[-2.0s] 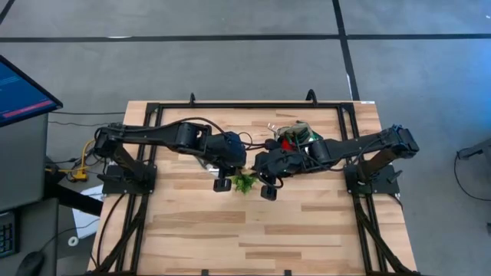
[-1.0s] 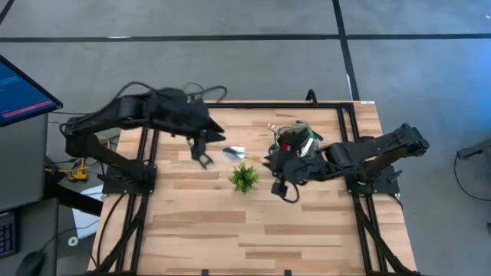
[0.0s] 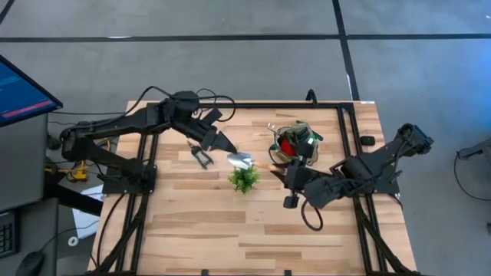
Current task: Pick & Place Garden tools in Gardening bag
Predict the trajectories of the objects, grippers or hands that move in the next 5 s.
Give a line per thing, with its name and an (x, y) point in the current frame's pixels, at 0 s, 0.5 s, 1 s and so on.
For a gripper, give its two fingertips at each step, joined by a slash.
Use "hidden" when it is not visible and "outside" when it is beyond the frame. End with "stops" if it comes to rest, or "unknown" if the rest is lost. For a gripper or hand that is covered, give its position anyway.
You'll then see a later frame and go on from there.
metal trowel with wooden handle: (252, 163) (252, 158) (251, 157) (251, 157) (252, 158) (256, 157) (261, 155) (266, 154) (268, 155) stops
robot's left gripper: (236, 150)/(236, 152) (237, 157)/(237, 158) (238, 156)/(238, 157) (239, 156)/(239, 156) (239, 156)/(239, 156) (239, 156)/(239, 156) (241, 145)/(241, 145) (252, 158)/(252, 158) (254, 153)/(254, 153) stops
robot's right gripper: (272, 170)/(273, 166) (270, 165)/(272, 161) (268, 164)/(269, 160) (268, 163)/(269, 160) (268, 164)/(270, 159) (279, 182)/(285, 159) (300, 178)/(302, 171) (306, 176)/(306, 176) stops

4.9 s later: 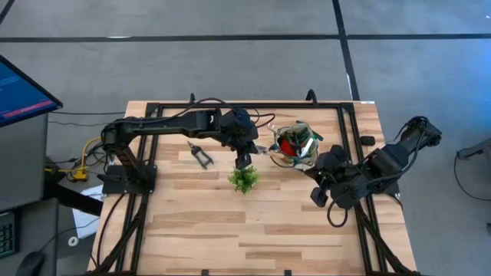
metal trowel with wooden handle: (272, 154) (265, 156) (254, 159) (246, 166) (243, 175) (241, 178) hidden hidden (242, 179) stops
robot's left gripper: (257, 152)/(257, 152) (250, 153)/(250, 153) (244, 154)/(244, 154) (243, 167)/(243, 167) (240, 178)/(240, 178) (240, 183)/(240, 183) stops
robot's right gripper: (305, 172)/(305, 172) (303, 177)/(303, 177) (280, 172)/(280, 172) (266, 169)/(266, 169) (249, 183)/(249, 174) (239, 188)/(238, 181) (241, 187)/(241, 181) (243, 188)/(243, 184) stops

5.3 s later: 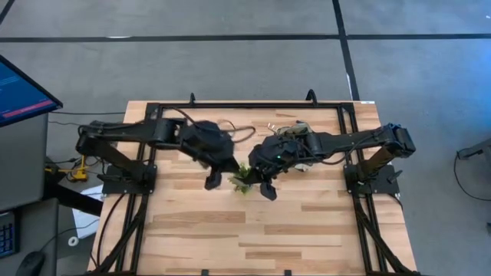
metal trowel with wooden handle: (242, 178) (259, 164) (269, 154) (274, 148) (276, 145) (278, 146) stops
robot's left gripper: (240, 168)/(240, 171) (221, 142)/(221, 145) (221, 141)/(221, 143) (222, 137)/(222, 139) (222, 137)/(222, 139) (222, 136)/(222, 138) (222, 135)/(222, 137) (222, 135)/(222, 137) (222, 135)/(222, 137) (221, 135)/(221, 137) (210, 136)/(210, 138)
robot's right gripper: (244, 184)/(244, 184) (258, 164)/(258, 164) (268, 151)/(268, 151) (272, 148)/(272, 148) (273, 145)/(273, 145) (277, 146)/(277, 146) (280, 151)/(280, 151) (280, 151)/(280, 150) (284, 150)/(288, 144) (283, 147)/(287, 140) (287, 151)/(289, 147)

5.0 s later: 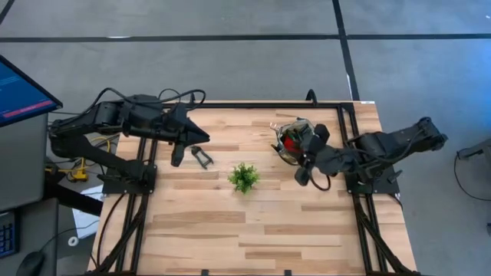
robot's left gripper: (210, 136)/(210, 138) (206, 139)/(206, 140) (203, 142)/(203, 143) (215, 158)/(215, 158) (219, 160)/(219, 160) (220, 159)/(220, 159) (209, 144)/(209, 144) (197, 145)/(197, 145) (203, 157)/(203, 157) (201, 155)/(201, 157) (201, 161)/(200, 167)
robot's right gripper: (287, 151)/(289, 147) (290, 164)/(290, 164) (290, 165)/(290, 165) (290, 165)/(290, 165) (290, 165)/(290, 165) (290, 165)/(290, 165) (290, 163)/(290, 163) (289, 156)/(289, 156) (288, 147)/(288, 147) stops

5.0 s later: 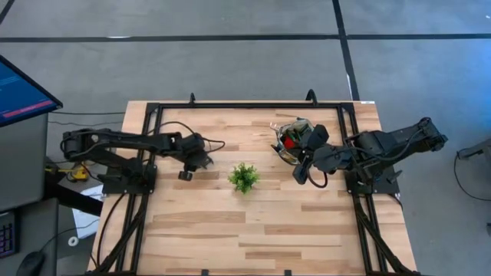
green pruning shears: (201, 156) hidden hidden hidden (208, 129) (222, 114) (238, 110) (251, 109) (251, 108) (251, 109) (251, 112)
robot's left gripper: (201, 161)/(200, 167) (203, 163)/(201, 169) (202, 165)/(202, 166) (203, 161)/(203, 161) (212, 135)/(212, 135) (228, 108)/(228, 108) (251, 109)/(251, 109) (254, 101)/(254, 102) (254, 102)/(254, 102) (254, 103)/(255, 103) (256, 107)/(256, 108)
robot's right gripper: (287, 150)/(287, 150) (287, 150)/(287, 150) (287, 150)/(287, 150) (290, 149)/(290, 149) (295, 145)/(295, 145) (295, 145)/(295, 145) (286, 137)/(286, 137) (269, 122)/(269, 122) (258, 124)/(258, 124) (253, 123)/(260, 113) (245, 122)/(251, 113)

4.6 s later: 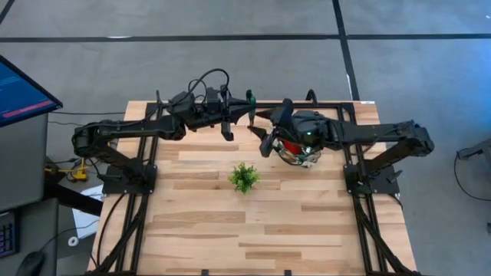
green pruning shears: (251, 110) (252, 113) (253, 112) (254, 110) (255, 109) (263, 113) (273, 120) (284, 128) (291, 127) stops
robot's left gripper: (255, 103)/(255, 104) (256, 107)/(256, 107) (256, 108)/(256, 108) (256, 107)/(256, 108) (255, 102)/(256, 109) (249, 98)/(250, 108) (232, 98)/(232, 107) stops
robot's right gripper: (249, 125)/(256, 113) (246, 121)/(252, 112) (248, 117)/(250, 114) (250, 115)/(252, 113) (250, 114)/(252, 112) (264, 109)/(266, 107) (279, 124)/(281, 123) (284, 140)/(285, 139) (291, 140)/(292, 139) (294, 130)/(295, 129) (291, 137)/(292, 136)

